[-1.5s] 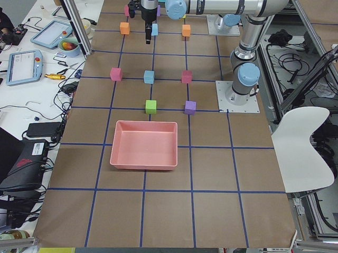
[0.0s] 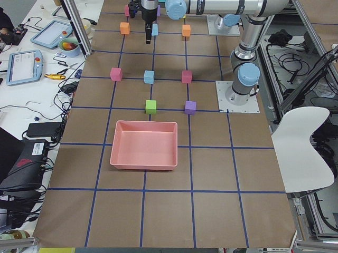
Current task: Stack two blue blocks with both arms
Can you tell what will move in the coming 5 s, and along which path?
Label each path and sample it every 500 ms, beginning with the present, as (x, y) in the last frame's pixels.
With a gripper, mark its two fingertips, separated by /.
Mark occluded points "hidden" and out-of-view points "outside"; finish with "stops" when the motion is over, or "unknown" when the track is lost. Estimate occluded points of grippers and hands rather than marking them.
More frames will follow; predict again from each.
light blue block: (154, 30) (154, 30) (154, 30) hidden hidden hidden (152, 51) stops
robot's left gripper: (148, 45)/(148, 34) (148, 45)/(148, 34) (148, 45)/(148, 35) (149, 55)/(149, 45) (146, 71)/(148, 61) (147, 79)/(148, 69) (148, 83)/(149, 73) (147, 84)/(148, 74) (146, 81)/(147, 71) (148, 82)/(149, 72) (149, 77)/(149, 71)
robot's right gripper: (149, 28)/(150, 22) (153, 32)/(153, 26) (153, 33)/(153, 28) (148, 32)/(148, 28) (145, 41)/(147, 37) (148, 49)/(150, 45) (150, 53)/(152, 48) (150, 53)/(152, 48) (148, 48)/(151, 41) (144, 24)/(147, 17) (149, 6)/outside

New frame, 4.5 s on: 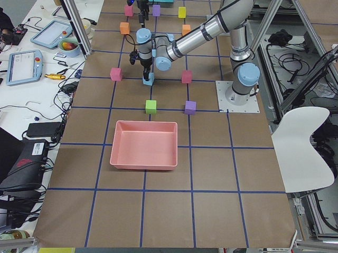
light blue block: (148, 79) (149, 76) (149, 64) (149, 50) (149, 42) (150, 42) stops
robot's left gripper: (147, 82)/(149, 72) (149, 78)/(149, 72) (148, 55)/(148, 50) (148, 41)/(148, 36) (148, 44)/(149, 39) (150, 44)/(151, 40) (151, 45)/(152, 41) (151, 47)/(152, 42) (150, 45)/(151, 36) (146, 44)/(147, 34) (150, 45)/(153, 34)
robot's right gripper: (144, 26)/(147, 19) (149, 7)/(152, 1) (150, 2)/outside outside outside stops

